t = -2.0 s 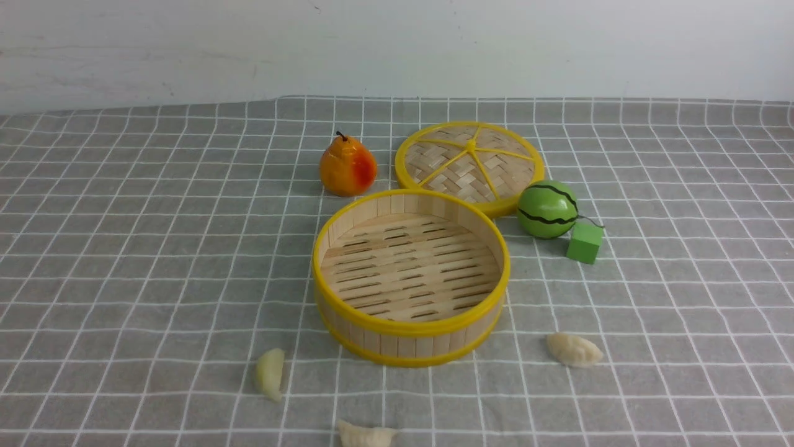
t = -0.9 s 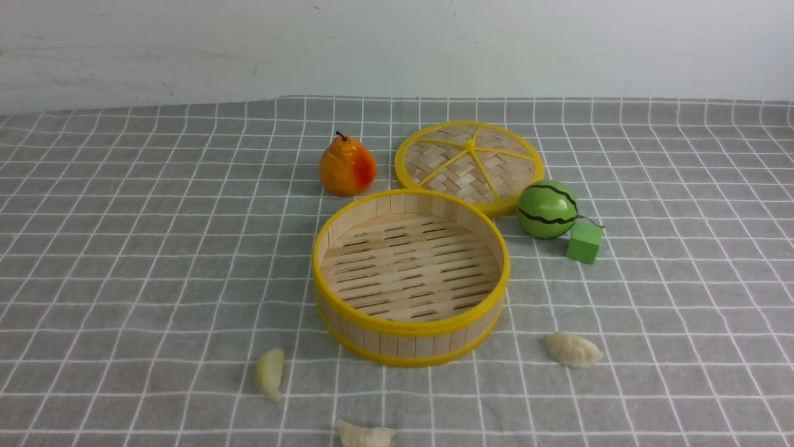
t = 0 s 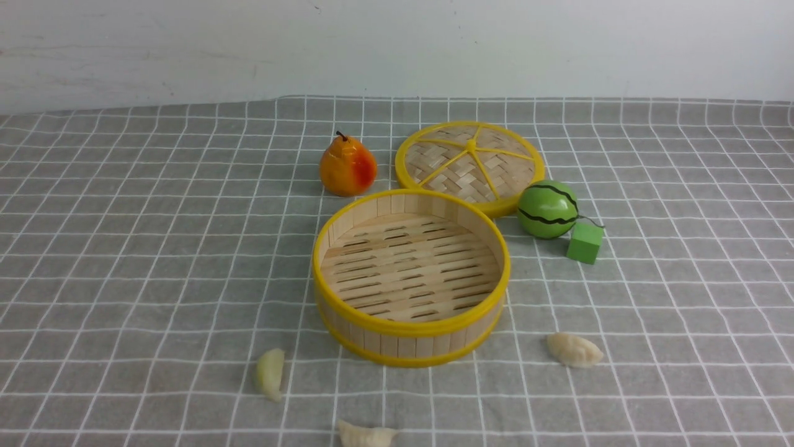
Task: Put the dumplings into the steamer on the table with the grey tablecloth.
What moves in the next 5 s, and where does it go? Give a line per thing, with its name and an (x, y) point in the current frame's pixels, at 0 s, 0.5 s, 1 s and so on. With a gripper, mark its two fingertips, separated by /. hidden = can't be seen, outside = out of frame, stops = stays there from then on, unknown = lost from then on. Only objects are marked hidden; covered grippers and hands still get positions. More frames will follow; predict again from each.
pale green dumpling: (269, 374) (269, 374) (269, 374) (269, 374) (269, 374) (269, 374) (269, 374) (268, 377) (328, 288) (402, 240) (417, 250)
robot's left gripper: outside outside outside outside (5, 394)/(5, 394) (134, 371)/(163, 375) (236, 378)/(296, 388) (257, 374)/(293, 379) (289, 289)/(314, 294) (401, 236)/(424, 238) (403, 242)/(443, 246)
robot's right gripper: outside outside outside outside outside outside outside outside (674, 444)/(677, 440) outside outside

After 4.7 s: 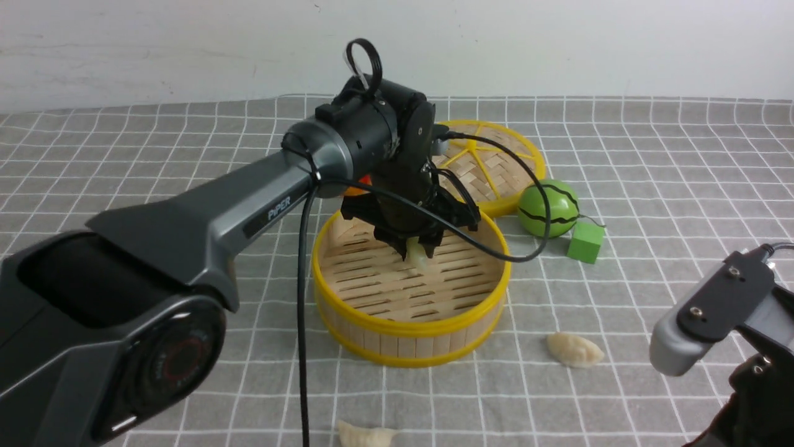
white dumpling: (366, 436) (366, 436) (366, 436) (366, 436) (360, 438) (344, 443) (355, 323) (366, 238) (370, 253) (372, 262) (372, 262)
robot's left gripper: (412, 246)/(434, 248) (390, 187)/(447, 193) (368, 112)/(440, 129) (295, 351)/(349, 398) (347, 400)/outside (366, 431)/(378, 445) (375, 282)/(395, 288) (375, 233)/(392, 234) (357, 248)/(393, 251) (333, 60)/(349, 60) (218, 143)/(218, 143)
robot's right gripper: outside (670, 440)/(675, 433) (655, 415)/(662, 406) (652, 423)/(661, 414) (655, 432)/(663, 423) (658, 435)/(666, 426) (655, 434)/(664, 424) (648, 435)/(657, 426) outside/(665, 438) (606, 417)/(606, 416) outside

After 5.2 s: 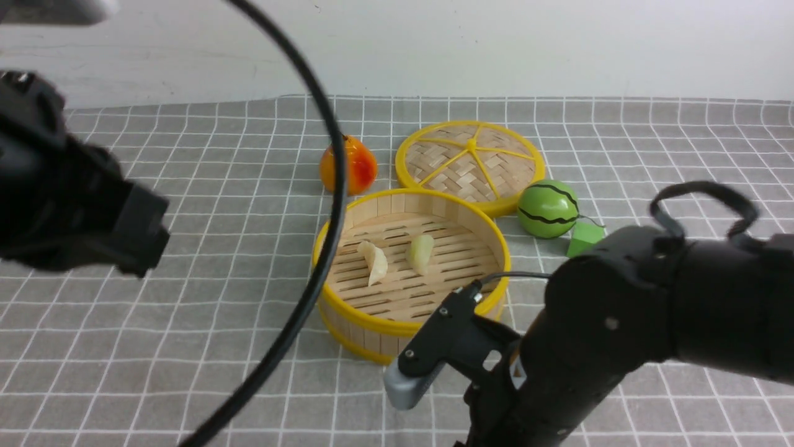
cream dumpling: hidden hidden hidden (574, 349) (574, 349) (574, 349) (574, 349) (566, 327) (555, 300) (482, 282) (446, 275)
robot's left gripper: (149, 240)/(149, 240) (79, 314)/(79, 314) (90, 320)/(90, 320) (98, 325)/(100, 326) (59, 322)/(63, 324) outside (10, 440)/(17, 442) outside outside (30, 439)/(41, 443) outside
robot's right gripper: outside outside outside (403, 319)/(430, 292) (385, 307)/(410, 290) (410, 265)/(453, 233) (574, 322)/(609, 292) (554, 364)/(575, 330) (553, 338)/(565, 323) (436, 256)/(453, 248) (426, 272)/(460, 259)

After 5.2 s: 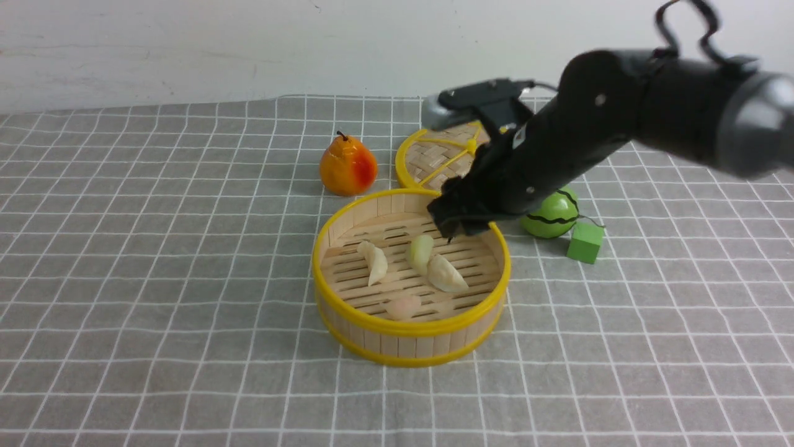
robot's right gripper: (440, 227)/(473, 215) (606, 131)/(606, 131) (790, 173)/(790, 172) outside outside outside outside stops

